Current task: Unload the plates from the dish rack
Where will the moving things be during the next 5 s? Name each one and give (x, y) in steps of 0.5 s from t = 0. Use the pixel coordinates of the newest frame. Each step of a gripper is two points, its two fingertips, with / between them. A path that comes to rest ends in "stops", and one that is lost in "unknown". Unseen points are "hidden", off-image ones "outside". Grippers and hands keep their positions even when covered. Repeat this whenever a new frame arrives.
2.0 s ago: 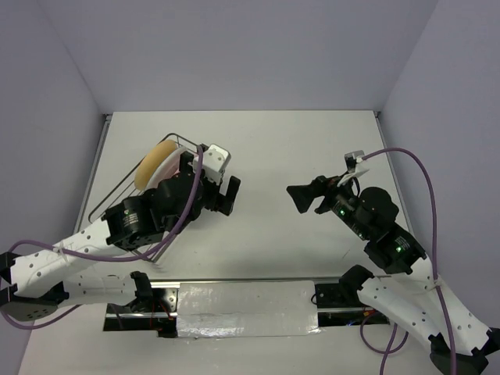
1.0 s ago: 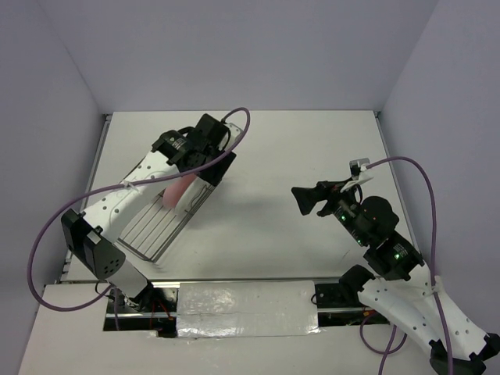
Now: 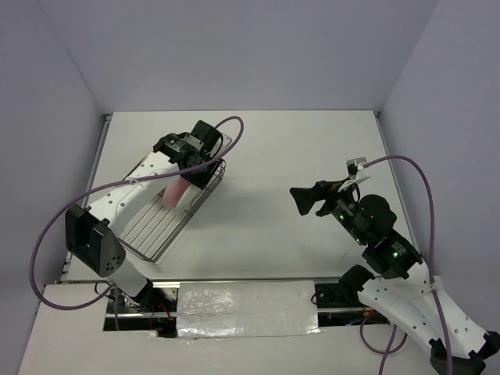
white watermelon-pattern plate: (196, 187) (196, 187) (190, 183) (187, 181) (186, 179) (184, 161) (202, 150) (231, 163) (252, 191) (254, 193) (255, 201)
pink plate: (184, 180) (184, 181) (175, 180) (173, 178) stops
white watermelon-pattern plate: (167, 172) (167, 172) (160, 171) (157, 170) (156, 169) (154, 168) hidden hidden (153, 168) stops
yellow plate: (155, 165) (155, 165) hidden hidden hidden hidden (141, 164) stops
wire dish rack: (159, 197) (159, 197) (154, 197) (152, 195) (150, 195) stops
robot's left gripper: (194, 179)/(202, 185) (201, 185)/(203, 187) (194, 177)/(196, 179) (192, 174)/(194, 175) (192, 172)/(194, 173) (189, 149)/(191, 150) (200, 143)/(203, 144) (239, 161)/(241, 163) (256, 202)/(257, 205) (265, 205)/(266, 207) (265, 213)/(266, 215)
robot's right gripper: (292, 188)/(315, 182) (291, 188)/(314, 182) (290, 188)/(313, 183) (288, 188)/(312, 183) (288, 188)/(312, 183) (287, 188)/(311, 183) (287, 188)/(311, 183) (302, 181)/(328, 182) (346, 177)/(368, 190) stops

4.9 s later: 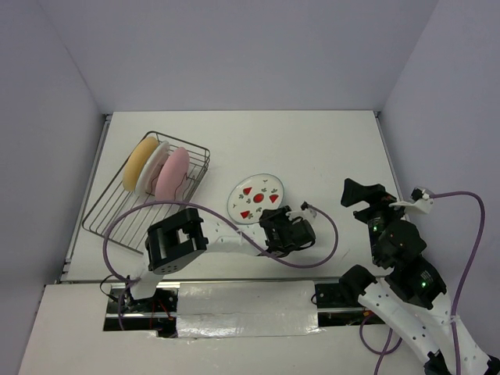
robot's left gripper: (265, 211)/(266, 213) (264, 218)/(268, 223) (264, 222)/(272, 232) (271, 218)/(282, 231) (178, 129)/(198, 133) (159, 157)/(176, 157) (161, 167)/(176, 167) (165, 167)/(177, 167) (169, 167)/(175, 167) (171, 164)/(176, 164) (169, 163)/(174, 163)
robot's right gripper: (349, 179)/(371, 192) (347, 179)/(369, 191) (346, 179)/(369, 190) (346, 179)/(368, 190) (337, 179)/(361, 187) (333, 180)/(357, 186) stops

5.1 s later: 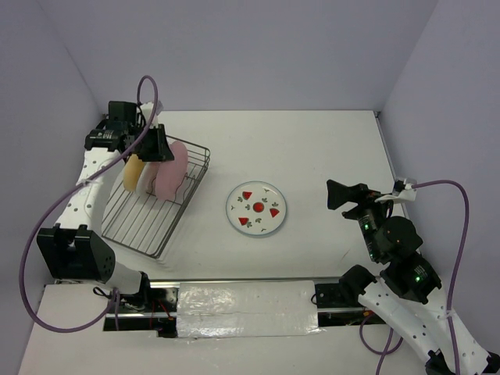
pink plate: (171, 171) (167, 165) (160, 156) (184, 166) (228, 193) (248, 213) (260, 218) (270, 200) (315, 179) (329, 193) (332, 194)
robot's left gripper: (168, 157)/(172, 157) (166, 155)/(171, 155) (161, 140)/(165, 140) (205, 142)/(207, 143) (254, 207)/(255, 208) (270, 236)/(271, 237) (282, 242)/(283, 243) (271, 225)/(287, 245) (235, 202)/(256, 218) stops
robot's right gripper: (330, 180)/(354, 185) (328, 178)/(353, 184) (326, 178)/(351, 183) (316, 178)/(341, 183) (304, 176)/(325, 184) (280, 195)/(298, 205) (281, 208)/(282, 209) (290, 186)/(293, 187) (343, 174)/(346, 176) (352, 196)/(354, 198) (353, 197)/(355, 200)

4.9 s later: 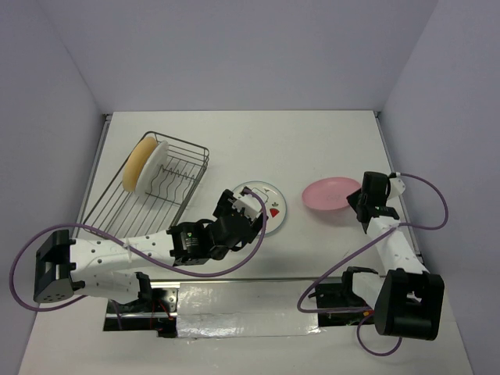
pink plate: (332, 194) (331, 198) (325, 201) stops
robot's left gripper: (235, 203)/(256, 218) (235, 203)/(256, 218) (234, 203)/(255, 218) (233, 195)/(254, 207) (177, 136)/(200, 138) (142, 151)/(161, 151) (145, 163)/(163, 164) (147, 167)/(159, 167) (151, 166)/(159, 166) (154, 165)/(158, 165) (150, 159)/(153, 159)
robot's right gripper: (354, 196)/(355, 199) (351, 195)/(358, 204) (348, 199)/(357, 211) (346, 188)/(356, 198) (312, 184)/(324, 187) (308, 187)/(320, 188) stops

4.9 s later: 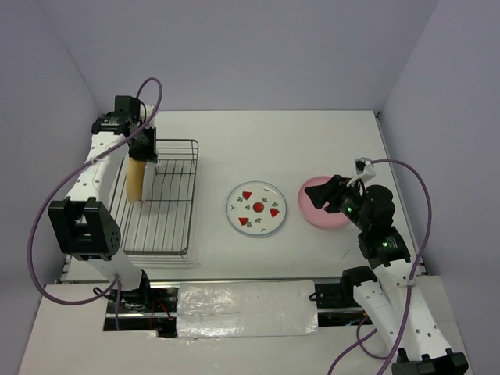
white watermelon-pattern plate: (150, 171) (147, 161) (147, 148) (165, 130) (219, 150) (243, 183) (251, 189) (256, 194) (256, 198) (255, 205) (255, 206)
robot's left gripper: (152, 160)/(155, 160) (147, 151)/(150, 151) (147, 136)/(150, 136) (163, 118)/(166, 118) (223, 146)/(226, 148) (249, 189)/(252, 191) (259, 197)/(261, 199) (265, 204)/(267, 206) (263, 208)/(265, 211) (261, 218)/(266, 226) (256, 214)/(266, 227)
robot's right gripper: (306, 188)/(318, 188) (307, 187)/(319, 188) (307, 187)/(319, 188) (306, 187)/(318, 188) (310, 186)/(323, 188) (317, 186)/(331, 190) (319, 184)/(333, 189) (321, 184)/(335, 189) (330, 184)/(345, 190) stops

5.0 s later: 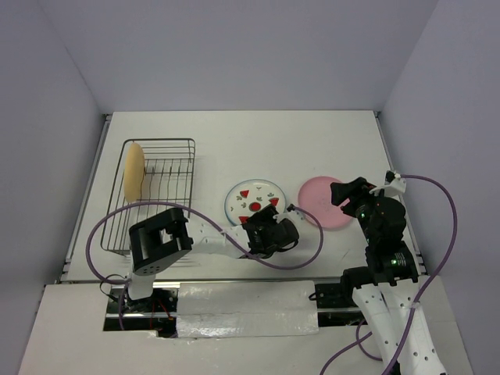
yellow plate: (134, 172) (134, 172) (134, 172) (134, 172) (134, 172) (134, 172) (134, 172) (136, 171) (133, 168) (131, 161) (139, 142)
robot's left gripper: (256, 214)/(266, 227) (253, 217)/(266, 232) (250, 207)/(267, 222) (136, 126)/(159, 122) (111, 162)/(131, 156) (123, 167)/(137, 162) (125, 165)/(135, 161) (129, 160)/(133, 159) (125, 147)/(128, 146) (125, 139)/(127, 138) (138, 120)/(139, 120)
robot's right gripper: (333, 183)/(348, 190) (333, 183)/(348, 190) (333, 183)/(348, 190) (327, 185)/(342, 190) (326, 185)/(341, 189) stops

